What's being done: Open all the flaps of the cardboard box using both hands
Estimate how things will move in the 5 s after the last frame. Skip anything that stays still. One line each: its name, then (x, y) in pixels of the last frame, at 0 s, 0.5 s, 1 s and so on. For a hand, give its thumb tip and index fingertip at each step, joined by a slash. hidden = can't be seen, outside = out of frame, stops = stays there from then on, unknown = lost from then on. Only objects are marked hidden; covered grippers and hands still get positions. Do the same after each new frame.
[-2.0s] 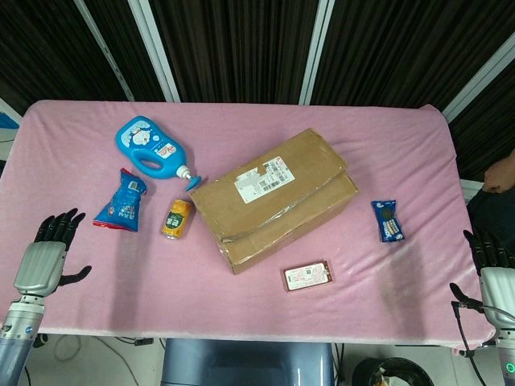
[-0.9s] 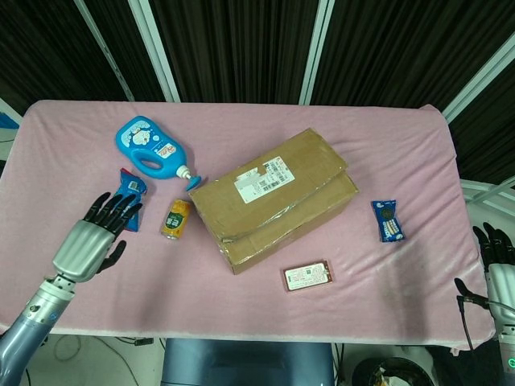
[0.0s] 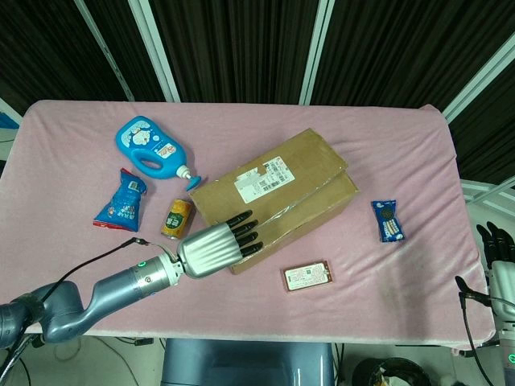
left robot hand: (239, 247)/(262, 244) (240, 242)/(263, 249) (237, 223)/(261, 225) (195, 179)/(211, 176) (141, 176)/(155, 157) (97, 207)/(98, 166) (78, 248)/(63, 199) stops
right robot hand: (457, 277)/(478, 226) (456, 277)/(477, 226) (455, 278)/(476, 226) (455, 278)/(476, 226) (456, 279)/(477, 228) (453, 276)/(473, 225) (422, 246)/(426, 199) (348, 194)/(326, 165) (276, 187)/(259, 172) (261, 186)/(246, 173) (260, 186)/(245, 175)

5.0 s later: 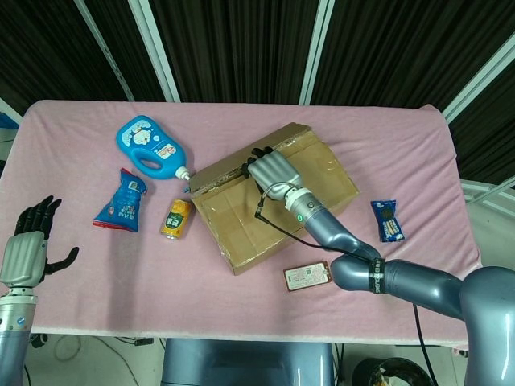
right robot hand: (260, 187)/(245, 175) (258, 187)/(244, 177) (255, 187)/(242, 177) (257, 185)/(244, 176) (267, 178)/(254, 168) (293, 173)/(281, 162) (304, 182)/(294, 167) (316, 187)/(305, 171) (339, 189)/(329, 171) (361, 196)/(356, 181) (405, 206)/(393, 184)

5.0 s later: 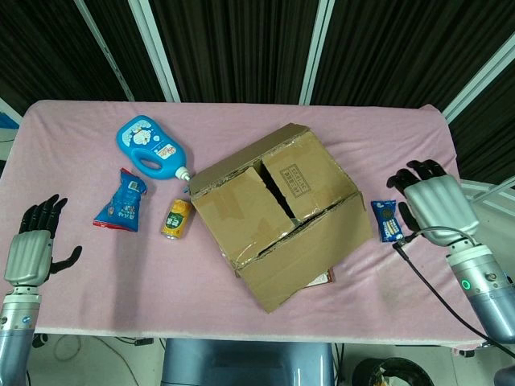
left robot hand: (80, 247)/(66, 199) (108, 226)/(105, 172) (186, 193)/(211, 161) (245, 191)/(270, 172) (272, 203)/(293, 189) (271, 205)/(286, 196) (267, 205)/(280, 197) (254, 207)/(271, 196) (235, 217)/(254, 210) (214, 234)/(236, 228) (184, 253)/(206, 244)
right robot hand: (402, 204)/(389, 184) (447, 234)/(449, 183) (452, 246)/(463, 199) (447, 246)/(459, 203) (451, 245)/(465, 202) (451, 245)/(465, 202) (451, 246)/(465, 203) (449, 247)/(463, 205) (449, 248)/(462, 206) stops

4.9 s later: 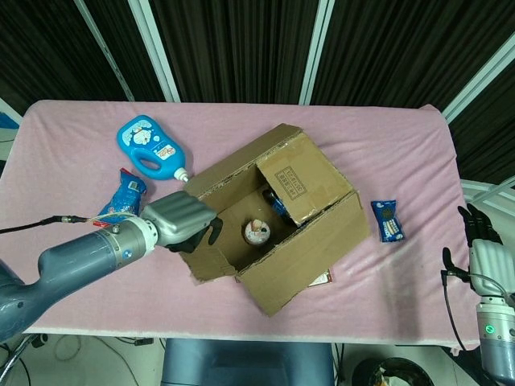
left robot hand: (190, 250)/(211, 243) (162, 262)/(188, 249) (132, 225)/(139, 175) (81, 239)/(72, 190) (83, 243)/(70, 194) (82, 243)/(68, 194) stops
right robot hand: (446, 249)/(459, 207) (444, 250)/(457, 208) (443, 246)/(454, 202) (410, 220)/(406, 174) (331, 204)/(312, 180) (285, 218)/(267, 204) (274, 227)/(262, 219) (280, 229)/(270, 222) (276, 231)/(265, 225) (283, 226)/(273, 219) (291, 220)/(280, 208)

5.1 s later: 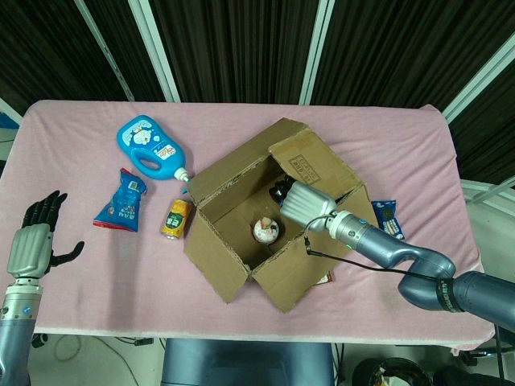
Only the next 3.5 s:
right robot hand: (293, 219)/(282, 206) (306, 203)/(295, 185) (315, 197)/(304, 175) (326, 186)/(314, 163) (346, 175)/(332, 155) (375, 168)/(363, 147) (394, 171)/(381, 140) (421, 218)/(422, 168)

